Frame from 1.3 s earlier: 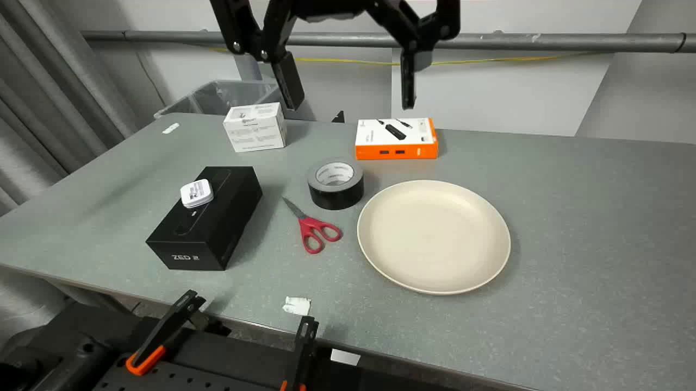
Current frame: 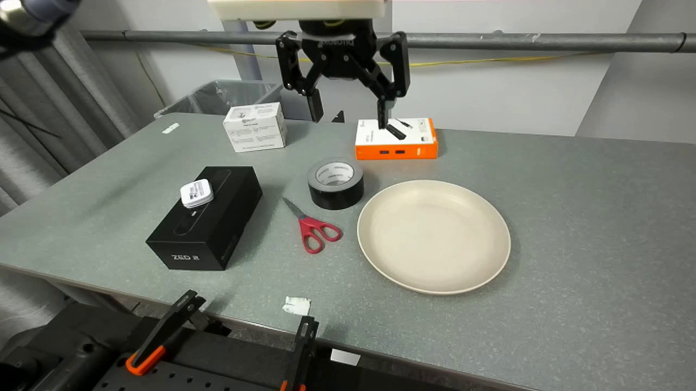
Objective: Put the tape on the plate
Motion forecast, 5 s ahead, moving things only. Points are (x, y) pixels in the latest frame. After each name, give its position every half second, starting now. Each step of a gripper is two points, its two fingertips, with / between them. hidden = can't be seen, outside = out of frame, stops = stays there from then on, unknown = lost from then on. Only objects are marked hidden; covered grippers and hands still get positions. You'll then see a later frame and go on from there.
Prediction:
black duct tape roll: (336, 184) (336, 184) (336, 184) (336, 184) (336, 184) (336, 184) (336, 184) (336, 183) (335, 176) (339, 154) (382, 164)
gripper: (382, 123)/(321, 119) (384, 128)/(324, 124) (375, 153)/(328, 147) (378, 162)/(338, 156) (378, 165)/(337, 160) (371, 177)/(331, 174) (373, 180)/(334, 178) (365, 182)/(343, 180) (362, 182)/(351, 181) (365, 158)/(354, 156) (417, 170)/(404, 167)

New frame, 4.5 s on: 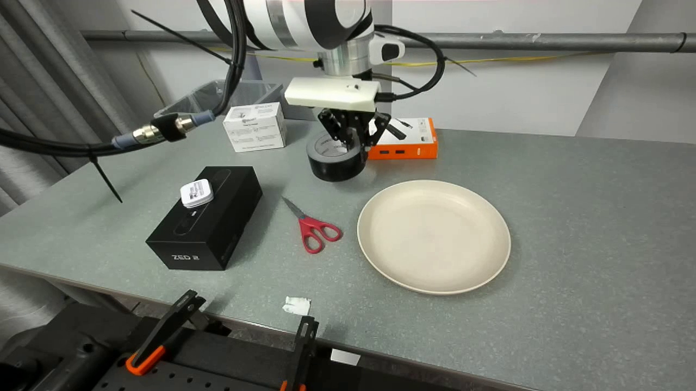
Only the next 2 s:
black duct tape roll: (336, 154) (378, 160) (428, 209) (432, 222) (433, 219)
gripper: (364, 160)/(353, 158) (412, 166)/(399, 164) (464, 226)/(450, 221) (472, 235)/(446, 223) (490, 220)/(442, 199)

